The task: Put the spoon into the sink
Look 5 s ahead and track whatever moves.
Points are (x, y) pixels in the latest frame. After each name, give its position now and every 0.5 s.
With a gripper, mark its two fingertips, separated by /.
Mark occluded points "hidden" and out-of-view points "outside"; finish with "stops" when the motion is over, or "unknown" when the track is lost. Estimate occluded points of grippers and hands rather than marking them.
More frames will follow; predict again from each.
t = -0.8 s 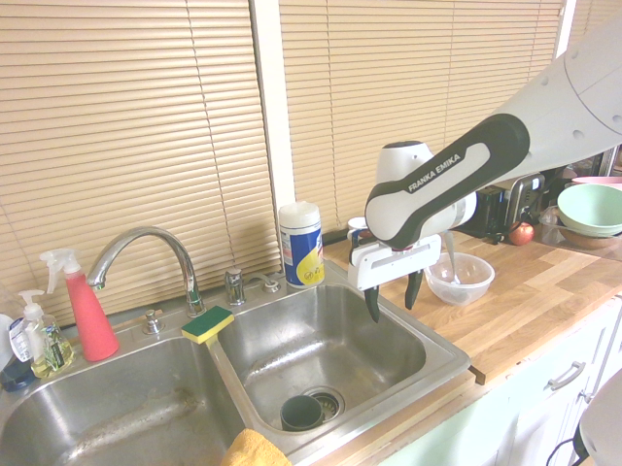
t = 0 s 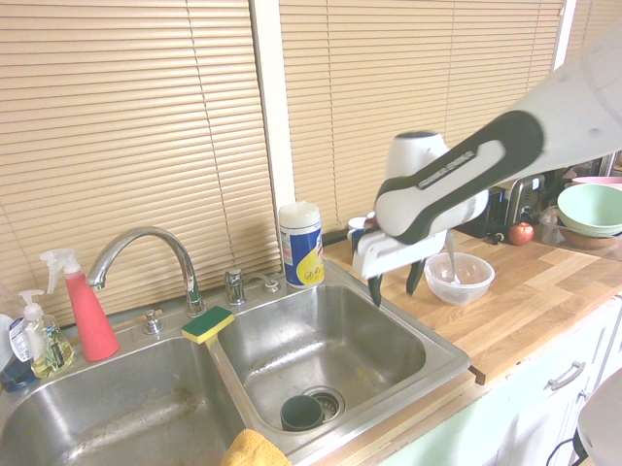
metal spoon: (453, 264) (453, 264) (453, 264) (453, 264) (453, 264) (454, 266) (456, 267) (454, 260) (452, 239) (386, 255) (352, 326)
robot gripper: (378, 306)/(409, 294) (408, 272)/(441, 264) (431, 252)/(465, 248) (434, 262)/(465, 258) (436, 273)/(461, 271) (444, 273)/(459, 271) (451, 273)/(456, 271) (449, 264)/(455, 263) (447, 238)/(454, 237) (379, 250)/(386, 247) (344, 324)/(350, 318)

